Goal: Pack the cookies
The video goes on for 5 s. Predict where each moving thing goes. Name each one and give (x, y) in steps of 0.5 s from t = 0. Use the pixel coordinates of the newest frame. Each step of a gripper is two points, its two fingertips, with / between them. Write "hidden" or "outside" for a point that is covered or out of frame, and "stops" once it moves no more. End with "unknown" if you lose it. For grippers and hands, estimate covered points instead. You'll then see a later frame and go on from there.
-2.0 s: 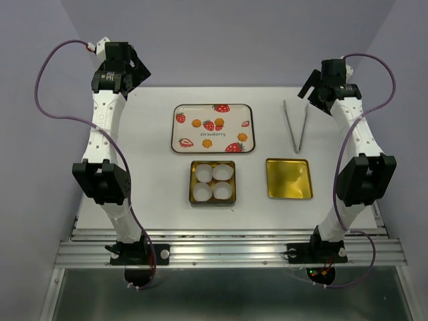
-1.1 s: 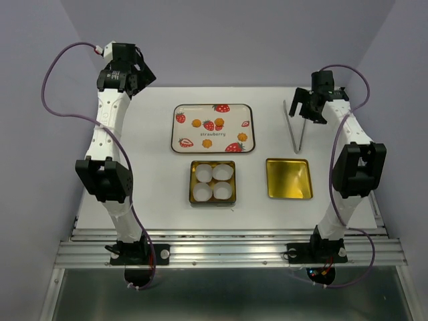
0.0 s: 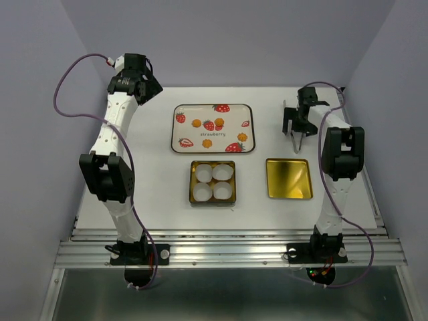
metal tongs: (296, 126) (296, 126) (295, 126) (296, 125) (294, 118) (274, 104) (257, 116) (249, 129) (252, 130) (252, 131) (253, 135)
robot's left gripper: (136, 105)/(155, 92) (135, 108)/(154, 96) (134, 110)/(153, 97) (134, 110)/(153, 97) (135, 110)/(154, 97) (134, 105)/(153, 92) (135, 109)/(154, 96) (135, 112)/(155, 99) (135, 117)/(154, 105) stops
robot's right gripper: (288, 133)/(307, 135) (288, 133)/(307, 135) (289, 133)/(303, 135) (292, 133)/(301, 134) (294, 122)/(303, 123) (279, 107)/(287, 108) (254, 123)/(262, 123) (248, 134)/(257, 133) (252, 134)/(262, 133) (252, 135)/(262, 134) (252, 138)/(263, 137)

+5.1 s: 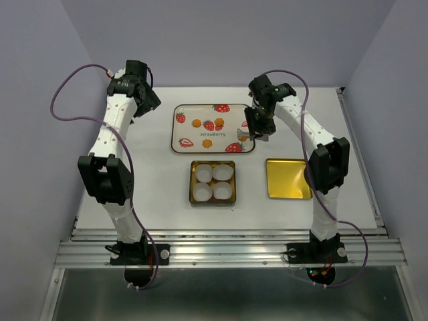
metal tongs: (253, 136) (253, 140) (253, 143) (251, 139) (250, 132) (241, 139) (237, 157) (238, 166) (238, 169) stops
orange flower-shaped cookie: (242, 137) (242, 137) (242, 137) (242, 136) (238, 128) (225, 134) (219, 153) (220, 163) (220, 166) stops
robot's left gripper: (133, 121)/(153, 109) (133, 122)/(153, 109) (133, 123)/(153, 110) (133, 123)/(153, 110) (133, 122)/(153, 110) (134, 119)/(153, 106) (134, 121)/(152, 109) (134, 125)/(152, 113) (132, 126)/(150, 113) (132, 130)/(150, 117) (131, 132)/(149, 119)
robot's right gripper: (252, 139)/(262, 138) (250, 144)/(260, 142) (253, 149)/(261, 147) (251, 142)/(258, 141) (250, 138)/(257, 136) (245, 141)/(251, 138) (236, 166)/(242, 163) (241, 173)/(246, 169) (242, 174)/(247, 170) stops

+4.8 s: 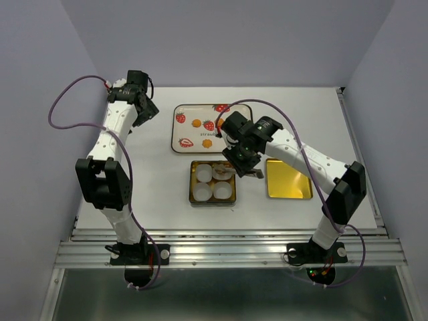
metal tongs: (237, 171) (238, 171) (238, 172) (237, 172) (237, 171) (235, 162) (231, 139) (233, 121) (232, 119) (227, 121) (226, 126)
robot's left gripper: (131, 131)/(149, 118) (130, 133)/(149, 119) (130, 133)/(148, 120) (130, 133)/(148, 120) (130, 133)/(148, 119) (130, 133)/(148, 119) (134, 130)/(154, 118) (145, 135)/(166, 125) (163, 161)/(183, 153) (177, 164)/(195, 159) (177, 164)/(194, 159)
robot's right gripper: (241, 175)/(246, 170) (242, 177)/(248, 172) (241, 177)/(247, 172) (240, 177)/(248, 171) (240, 176)/(247, 170) (237, 169)/(245, 163) (229, 142)/(239, 138) (235, 123)/(244, 122) (230, 126)/(239, 126) (224, 124)/(233, 124) (223, 129)/(232, 128)

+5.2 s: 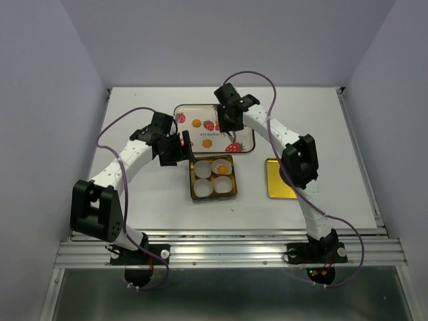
round orange cookie: (219, 122) (219, 122) (219, 122) (219, 122) (219, 122) (219, 122) (219, 122) hidden hidden (217, 118) (210, 126)
robot's left gripper: (177, 163)/(195, 159) (182, 165)/(198, 162) (185, 165)/(197, 163) (189, 164)/(194, 164) (189, 159)/(192, 158) (183, 154)/(198, 152) (178, 145)/(199, 142) (175, 140)/(196, 136) (164, 129)/(186, 120) (155, 138)/(173, 125) (155, 138)/(173, 124)
robot's right gripper: (225, 131)/(234, 130) (224, 138)/(233, 136) (226, 139)/(236, 137) (225, 138)/(235, 137) (226, 140)/(235, 139) (225, 138)/(234, 137) (225, 136)/(233, 135) (225, 135)/(232, 134) (225, 133)/(232, 133) (224, 129)/(231, 128) (229, 131)/(235, 129)

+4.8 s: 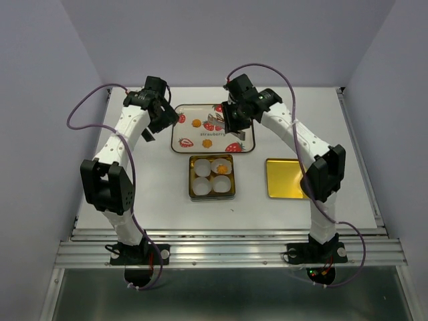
metal tongs: (226, 126) (223, 142) (220, 160) (220, 165) stops
round orange cookie: (214, 119) (205, 136) (200, 158) (201, 162) (202, 163) stops
robot's left gripper: (154, 138)/(173, 125) (155, 138)/(173, 125) (156, 143)/(174, 130) (155, 143)/(174, 130) (154, 145)/(172, 132) (154, 147)/(172, 134) (154, 147)/(172, 134) (153, 148)/(172, 135) stops
robot's right gripper: (227, 131)/(233, 130) (224, 148)/(230, 145) (221, 166)/(226, 162) (221, 171)/(226, 167) stops

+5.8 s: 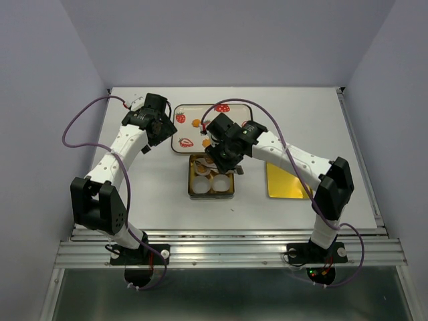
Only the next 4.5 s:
metal tongs: (218, 165) (218, 151) (218, 137) (216, 144) (216, 146) (216, 147) (216, 147) (217, 146) (223, 144) (232, 146)
robot's left gripper: (150, 148)/(169, 135) (152, 147)/(171, 134) (171, 155)/(190, 146) (178, 167)/(198, 158) (176, 167)/(195, 159) (176, 167)/(195, 159) (175, 167)/(194, 159) (173, 167)/(193, 159) (174, 156)/(194, 147) (173, 152)/(193, 143)
robot's right gripper: (221, 170)/(228, 165) (217, 153)/(225, 148) (217, 140)/(225, 138) (214, 149)/(223, 147) (215, 151)/(224, 149) (215, 152)/(224, 150) (215, 154)/(225, 151) (217, 151)/(224, 149) (221, 142)/(228, 140) (234, 156)/(240, 152)

